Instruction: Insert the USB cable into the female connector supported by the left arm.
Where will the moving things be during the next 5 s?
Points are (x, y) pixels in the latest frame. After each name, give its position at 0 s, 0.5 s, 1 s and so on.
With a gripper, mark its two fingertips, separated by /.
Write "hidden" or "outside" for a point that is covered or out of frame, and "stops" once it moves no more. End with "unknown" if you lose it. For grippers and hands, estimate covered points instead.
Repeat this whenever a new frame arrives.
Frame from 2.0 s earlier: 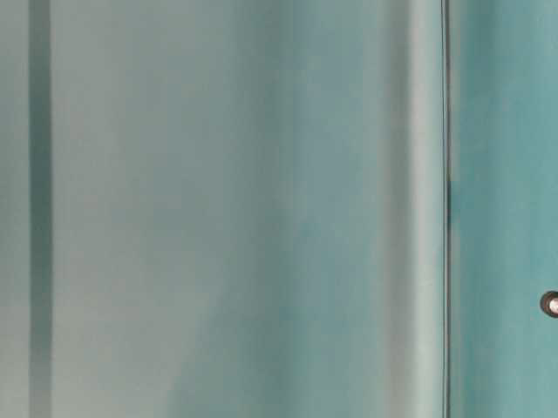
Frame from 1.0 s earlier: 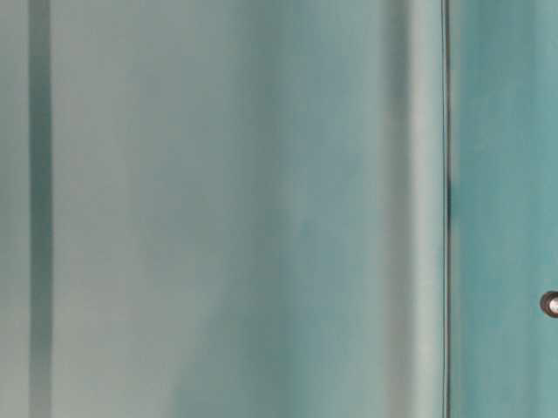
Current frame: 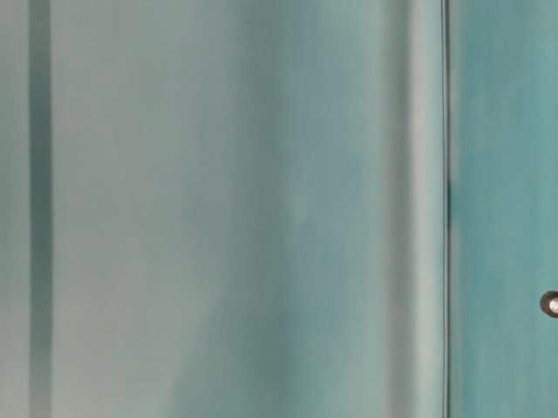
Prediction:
robot's left gripper: outside outside outside outside outside outside outside outside outside (493, 415)/outside (496, 408)/outside
robot's right gripper: outside outside outside outside outside outside outside outside outside (541, 47)/(528, 51) (556, 125)/(542, 126)

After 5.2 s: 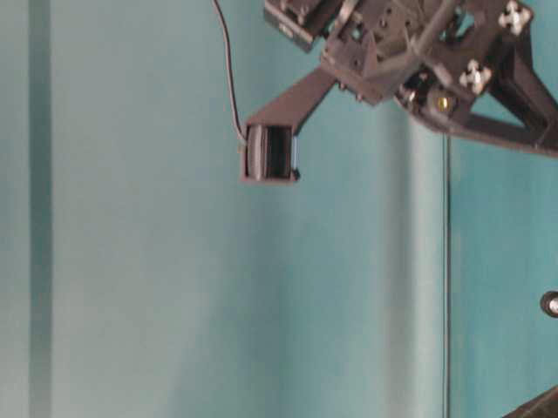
robot's left gripper: (506, 407)/outside (514, 389)/outside (512, 380)/outside (516, 374)/outside (517, 375)/outside (522, 381)/outside (523, 384)/outside (524, 384)/outside (520, 378)/outside stops
robot's right gripper: outside/(547, 152) outside/(555, 197) outside/(554, 224) outside outside outside outside outside outside outside outside

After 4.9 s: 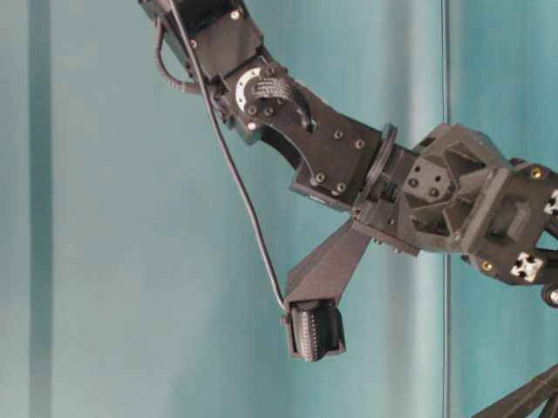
black vise with round screw knob: (551, 296) (551, 303) (550, 308) (550, 310) (548, 315) (548, 316) (548, 315) (548, 313) (553, 310) hidden hidden
robot's left gripper: (522, 380)/outside (523, 372)/outside (528, 362)/outside (529, 362)/outside (529, 361)/outside (527, 358)/outside (527, 358)/outside (538, 361)/outside (551, 361)/outside (552, 379)/outside (524, 416)/outside
robot's right gripper: outside outside outside outside outside outside outside outside outside outside outside/(516, 192)

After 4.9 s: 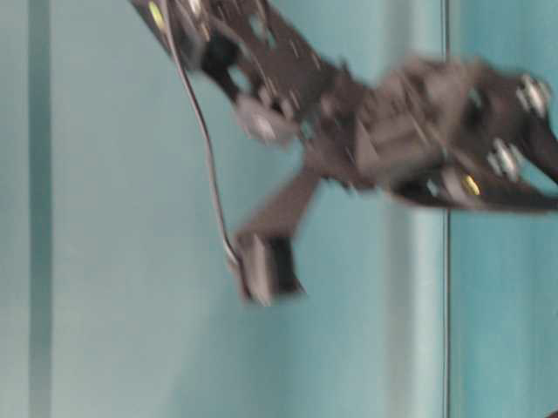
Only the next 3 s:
robot's left gripper: (544, 411)/outside (410, 416)/outside outside outside outside outside outside
robot's right gripper: outside/(529, 217) (445, 83)/(425, 89) outside outside outside outside outside

